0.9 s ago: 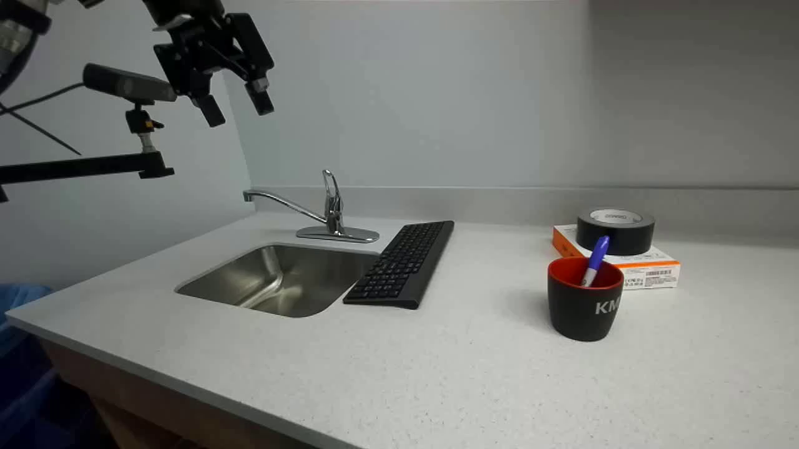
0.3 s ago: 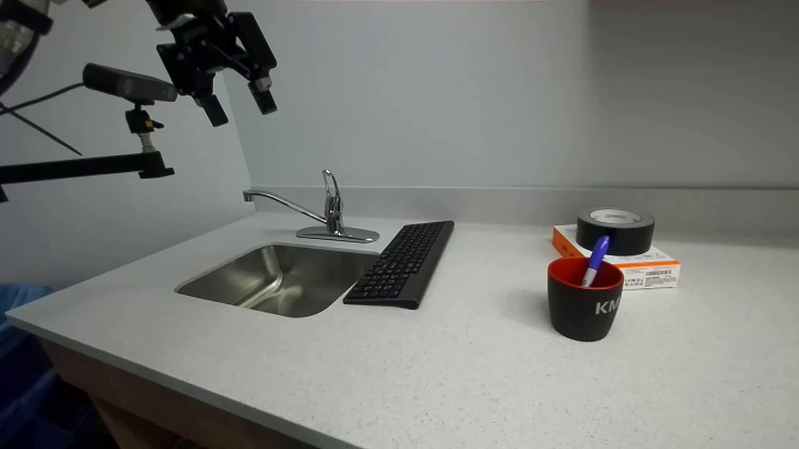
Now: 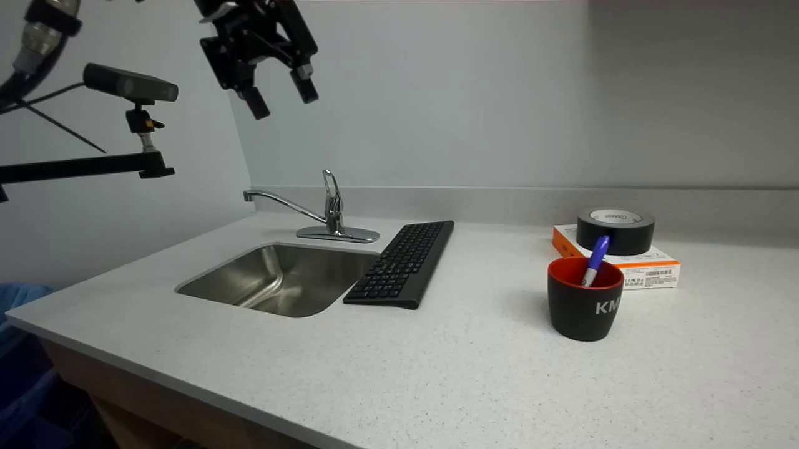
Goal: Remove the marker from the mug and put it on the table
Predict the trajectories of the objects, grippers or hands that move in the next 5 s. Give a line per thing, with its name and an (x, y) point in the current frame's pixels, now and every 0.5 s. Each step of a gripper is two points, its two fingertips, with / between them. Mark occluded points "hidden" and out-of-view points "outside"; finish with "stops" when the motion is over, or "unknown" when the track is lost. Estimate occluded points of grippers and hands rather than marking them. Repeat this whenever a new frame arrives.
gripper: (313, 98)/(268, 114) (452, 88)/(399, 107) (451, 91)/(398, 111) (485, 106)/(430, 121) (592, 146)/(526, 151) (624, 189)/(559, 187) (622, 198)/(557, 195) (631, 226)/(568, 218) (635, 252)/(574, 240) (631, 262)/(581, 249) (614, 259)/(600, 255)

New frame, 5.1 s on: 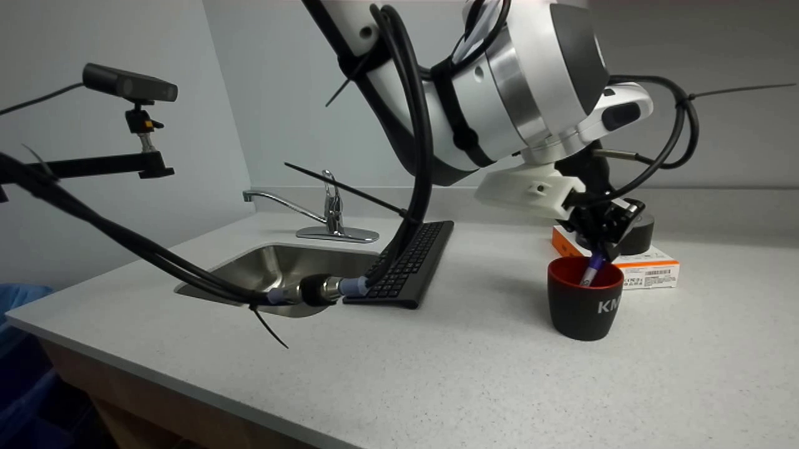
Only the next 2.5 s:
blue-capped marker: (588, 277) (578, 252) (526, 226) (480, 290) (486, 311) (487, 312)
gripper: (612, 258)/(602, 255) (609, 222)/(599, 220) (551, 192)/(542, 191) (508, 272)/(500, 270) (518, 282)/(495, 276) (531, 274)/(484, 263)

